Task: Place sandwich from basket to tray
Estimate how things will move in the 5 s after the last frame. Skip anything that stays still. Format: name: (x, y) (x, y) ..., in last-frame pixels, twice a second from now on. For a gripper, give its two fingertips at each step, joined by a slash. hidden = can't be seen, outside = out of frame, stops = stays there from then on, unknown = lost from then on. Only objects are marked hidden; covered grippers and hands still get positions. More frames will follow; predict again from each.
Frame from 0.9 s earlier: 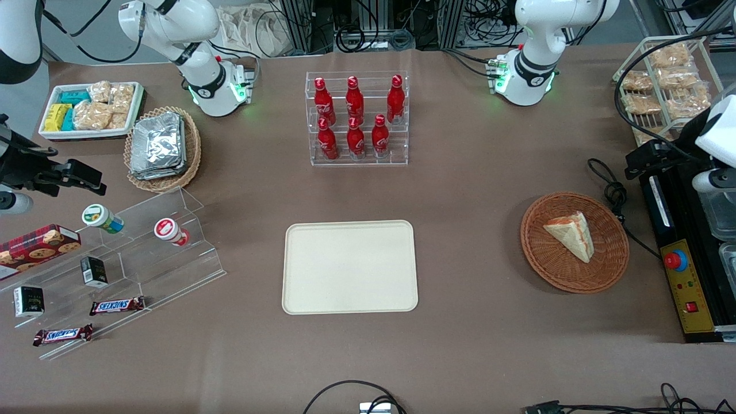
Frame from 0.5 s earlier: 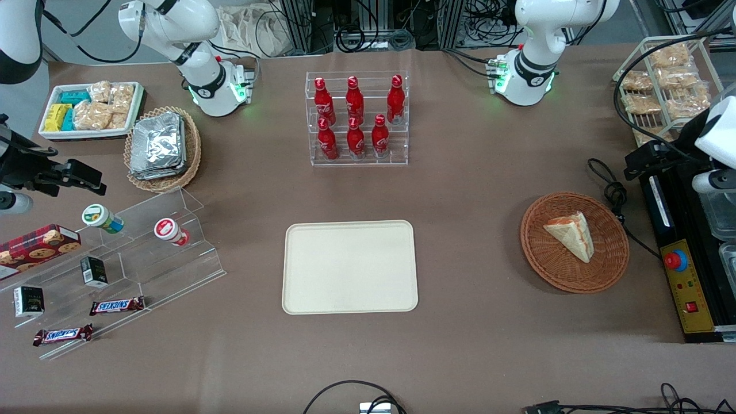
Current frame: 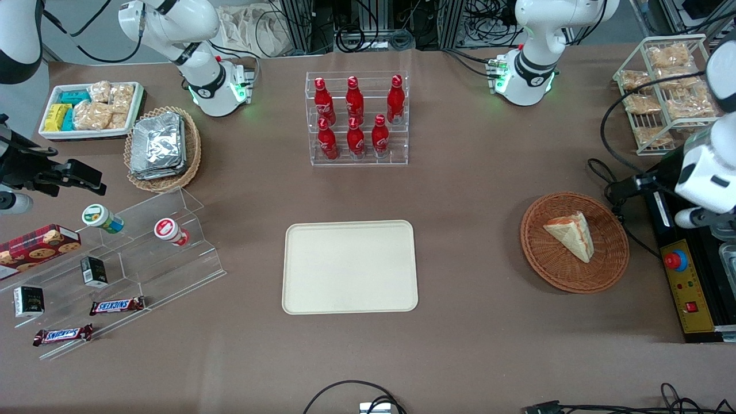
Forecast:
triangular sandwich: (572, 235) (572, 235) (572, 235) (572, 235) (572, 235) (572, 235) (572, 236) (575, 237) (581, 231) (560, 231) (516, 236)
gripper: (613, 199)/(655, 190) (604, 220)/(638, 206) (585, 228)/(613, 212) (578, 231)/(602, 214) (574, 235)/(596, 217) (565, 242)/(585, 224) (567, 241)/(578, 230) (571, 238)/(579, 232) (581, 223)/(588, 222) (560, 224)/(568, 224) (525, 220)/(534, 221)

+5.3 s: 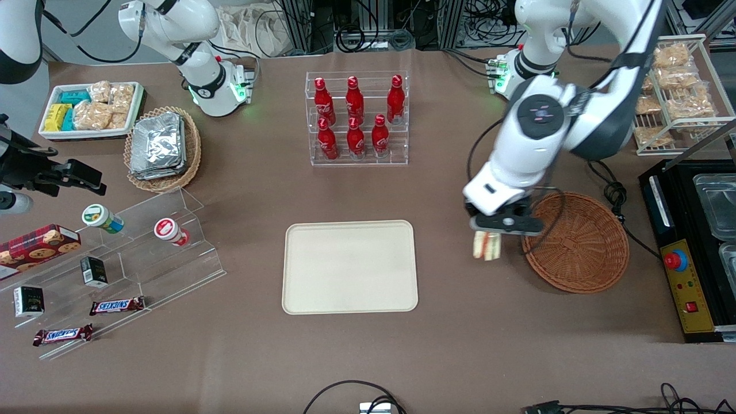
triangular sandwich: (488, 239) (436, 254) (408, 262) (395, 262) stops
gripper: (487, 223)/(494, 224) (435, 241)/(442, 242) (409, 250)/(415, 251) (395, 253)/(401, 254) (389, 254)/(395, 255) (387, 256)/(395, 257) (377, 259)/(404, 257) (403, 281)/(436, 274) (489, 291)/(527, 274) (561, 274)/(604, 258) (584, 264)/(628, 249)

